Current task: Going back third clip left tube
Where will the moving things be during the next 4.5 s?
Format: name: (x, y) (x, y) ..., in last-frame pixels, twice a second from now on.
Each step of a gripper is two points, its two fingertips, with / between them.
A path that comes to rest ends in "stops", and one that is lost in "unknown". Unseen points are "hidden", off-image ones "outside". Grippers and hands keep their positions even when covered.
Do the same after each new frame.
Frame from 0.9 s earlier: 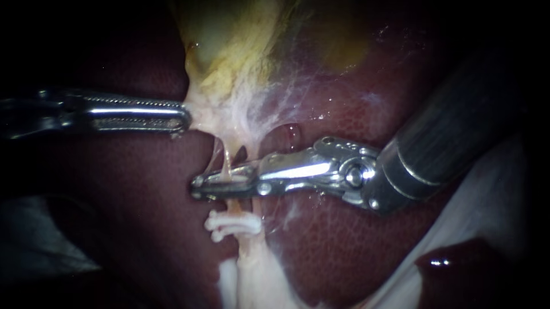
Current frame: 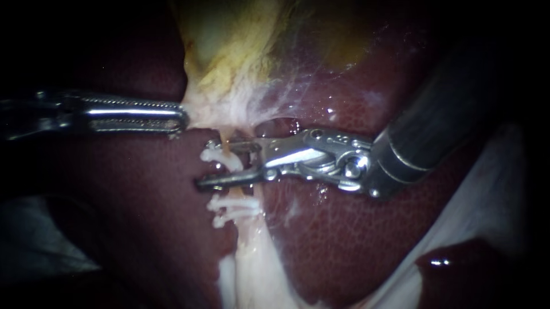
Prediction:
white surgical clip: (222, 159) (235, 161) (215, 179) (208, 165) (203, 157) (210, 160) (224, 168) (231, 170) (233, 168) (234, 166)
right gripper: (209, 144)/(196, 184) (223, 147)/(215, 187) (191, 172)/(187, 216) (186, 157)/(181, 204) (180, 147)/(178, 196) (195, 147)/(194, 193) (224, 151)/(220, 194) (254, 152)/(250, 196) (285, 150)/(282, 199) (316, 148)/(314, 202)

